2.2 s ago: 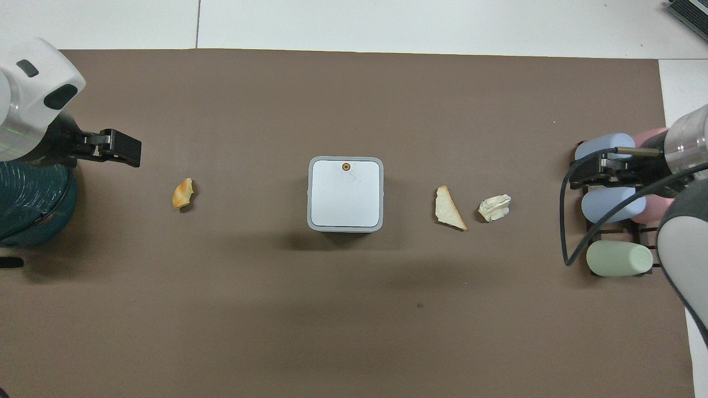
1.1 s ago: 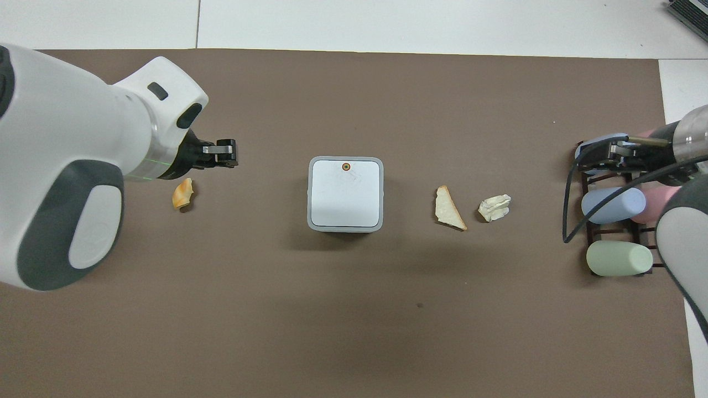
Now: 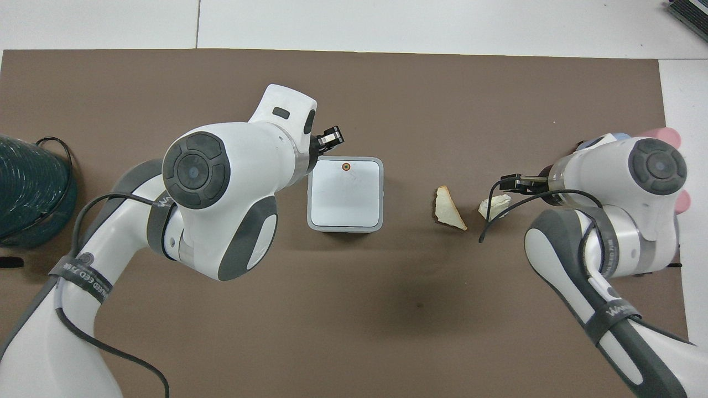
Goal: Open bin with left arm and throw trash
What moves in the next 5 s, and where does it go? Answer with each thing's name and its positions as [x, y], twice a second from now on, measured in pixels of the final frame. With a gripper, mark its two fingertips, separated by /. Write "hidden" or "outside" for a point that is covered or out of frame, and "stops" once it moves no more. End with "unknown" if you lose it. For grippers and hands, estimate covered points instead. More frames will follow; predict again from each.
white bin lid: [345, 193] [345, 193] [345, 193] [345, 210] [345, 217] stops
small golden bread crust: hidden hidden [184, 193] hidden [184, 193] [184, 193] [184, 193] [186, 192] [194, 187] [241, 170] [308, 181]
crumpled white paper: [494, 207] [495, 209] [499, 212] [505, 193] [464, 180] [397, 181] [356, 181] [348, 179] stops
robot's left gripper: [325, 142]/[320, 145] [336, 159]/[331, 161] [346, 162]/[341, 164] [335, 157]/[330, 159] [261, 137]/[255, 140] [209, 162]/[192, 162] [193, 177]/[165, 172] [199, 192]/[180, 187] [193, 181]/[189, 180] [245, 158]/[242, 158] [313, 173]/[310, 174]
robot's right gripper: [548, 193]/[506, 188] [530, 204]/[493, 200] [508, 207]/[497, 205] [509, 183]/[508, 183] [479, 162]/[479, 162] [405, 170]/[404, 170] [361, 177]/[358, 174] [381, 187]/[354, 159] [451, 171]/[412, 153] [460, 190]/[421, 186] [465, 196]/[429, 197]

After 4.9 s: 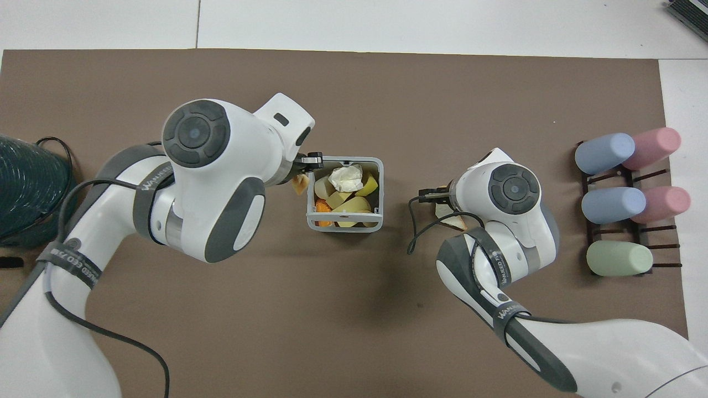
small golden bread crust: [301, 179] [332, 189] [343, 188] [334, 183] stops
triangular white bread slice: [449, 209] [451, 210] [453, 202] [457, 184] [431, 178] [368, 188] [352, 194] stops
robot's left gripper: [302, 167]/[298, 167] [336, 183]/[327, 184] [350, 169]/[308, 175] [347, 163]/[301, 171] [295, 143]/[246, 155] [179, 134]/[127, 142] [130, 150]/[70, 155] [132, 150]/[71, 155] [138, 149]/[79, 154] stops
robot's right gripper: [467, 196]/[429, 197] [453, 196]/[438, 196] [450, 187]/[446, 187] [462, 161]/[458, 161] [434, 153]/[429, 152] [372, 165]/[368, 163] [360, 178]/[348, 173] [384, 177]/[344, 159] [461, 158]/[416, 146] [545, 165]/[495, 156] [588, 159]/[536, 146]

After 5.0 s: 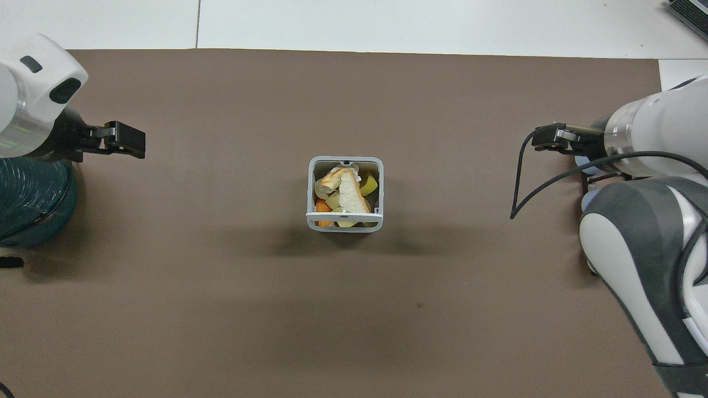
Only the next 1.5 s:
robot's right gripper: [592, 158]/[540, 145] [632, 167]/[577, 154] [643, 189]/[589, 174] [640, 191]/[584, 183]

